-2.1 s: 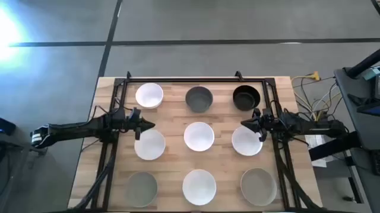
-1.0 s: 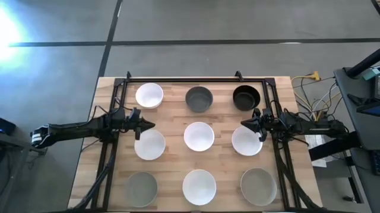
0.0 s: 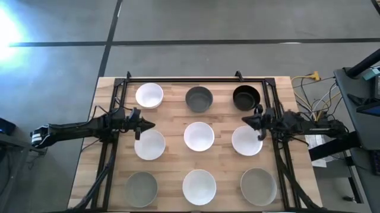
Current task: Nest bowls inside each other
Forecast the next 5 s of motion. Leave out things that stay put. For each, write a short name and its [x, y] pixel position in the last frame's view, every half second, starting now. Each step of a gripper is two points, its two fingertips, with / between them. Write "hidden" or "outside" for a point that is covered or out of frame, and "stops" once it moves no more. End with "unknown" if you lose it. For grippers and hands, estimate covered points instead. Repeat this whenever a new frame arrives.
robot's left gripper: [156, 126]/[156, 126] [142, 90]/[142, 90] [105, 74]/[105, 74] [111, 72]/[111, 72] [124, 57]/[124, 57] [131, 50]/[131, 50] [135, 69]/[135, 69] [157, 90]/[157, 90] [152, 88]/[152, 88] stops
robot's right gripper: [242, 118]/[242, 118] [264, 96]/[264, 96] [269, 85]/[269, 85] [254, 60]/[254, 60] [220, 44]/[220, 44] [261, 51]/[261, 51] [257, 79]/[257, 79] [210, 98]/[210, 98] [232, 91]/[232, 91] [240, 101]/[243, 99] [235, 105]/[239, 101]

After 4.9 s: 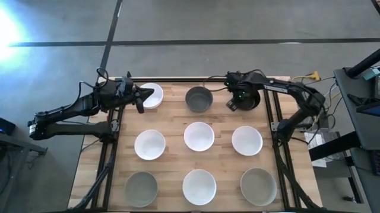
black bowl: [246, 98] [246, 98] [246, 98] [236, 103] [219, 112] [202, 120] [196, 128] [198, 132] [200, 134] [199, 136] [198, 139]
robot's right gripper: [236, 104]/[239, 100] [237, 109]/[240, 106] [237, 108]/[237, 108] [225, 97]/[225, 97] [208, 125]/[208, 125] [200, 137]/[200, 137] [198, 145]/[198, 145] [200, 146]/[200, 146] [201, 149]/[201, 149] [198, 151]/[198, 151] [198, 153]/[198, 153]

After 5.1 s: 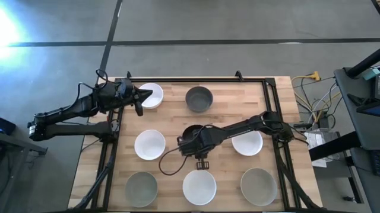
dark gray bowl: [199, 99] [199, 99] [199, 99] [199, 99] [199, 99] [199, 99] [199, 99] [199, 99] [202, 99] [206, 98] [204, 106]
robot's right gripper: [198, 154]/[198, 153] [193, 150]/[193, 146] [196, 118]/[197, 115] [198, 124]/[199, 123] [199, 123]/[200, 122] [201, 124]/[202, 123] [197, 109]/[198, 108] [200, 112]/[201, 107] [202, 114]/[203, 110] [203, 108]/[203, 108] [201, 121]/[201, 121]

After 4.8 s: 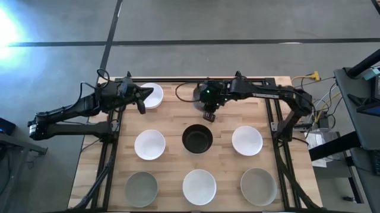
dark gray bowl: [207, 97] [200, 120] [193, 139] [192, 137] [192, 140] stops
robot's right gripper: [202, 110]/[202, 110] [198, 142]/[198, 142] [192, 154]/[192, 154] [193, 151]/[193, 151] [192, 154]/[192, 154] [192, 158]/[192, 154] [184, 144]/[185, 141] [191, 154]/[191, 154] [193, 158]/[193, 158] [194, 156]/[194, 156] [194, 123]/[194, 123]

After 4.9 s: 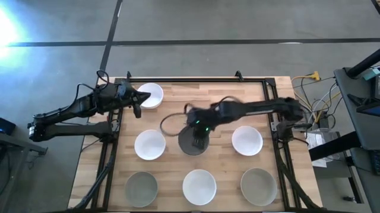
white bowl: [149, 96] [149, 96] [149, 96] [149, 96] [150, 97] [153, 104] [159, 112] [178, 122] [197, 131] [195, 134] [197, 135]
robot's left gripper: [151, 93]/[151, 93] [155, 96]/[155, 96] [153, 91]/[159, 95] [155, 94]/[162, 99] [156, 102]/[160, 106] [153, 109]/[153, 109] [148, 134]/[148, 134] [167, 134]/[167, 134] [181, 137]/[181, 137] [181, 139]/[181, 139] [181, 141]/[181, 141]
robot's right gripper: [192, 135]/[192, 135] [213, 104]/[213, 104] [226, 101]/[226, 101] [230, 102]/[230, 102] [227, 98]/[227, 98] [223, 98]/[223, 98] [218, 100]/[218, 100] [221, 96]/[221, 96] [228, 122]/[228, 122] [230, 128]/[230, 128] [230, 128]/[230, 128]

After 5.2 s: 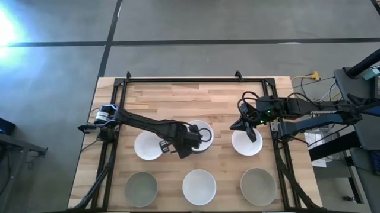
white bowl: [150, 144] [150, 144] [150, 144] [150, 144] [150, 144] [150, 144] [151, 144] [154, 143] [180, 122] [193, 129] [194, 134]
robot's left gripper: [184, 141]/[184, 141] [185, 140]/[184, 141] [189, 134]/[184, 139] [163, 134]/[162, 137] [156, 125]/[155, 128] [157, 129]/[156, 131] [154, 132]/[154, 134] [157, 130]/[157, 130] [176, 106]/[176, 106] [189, 120]/[189, 120] [189, 122]/[189, 122]

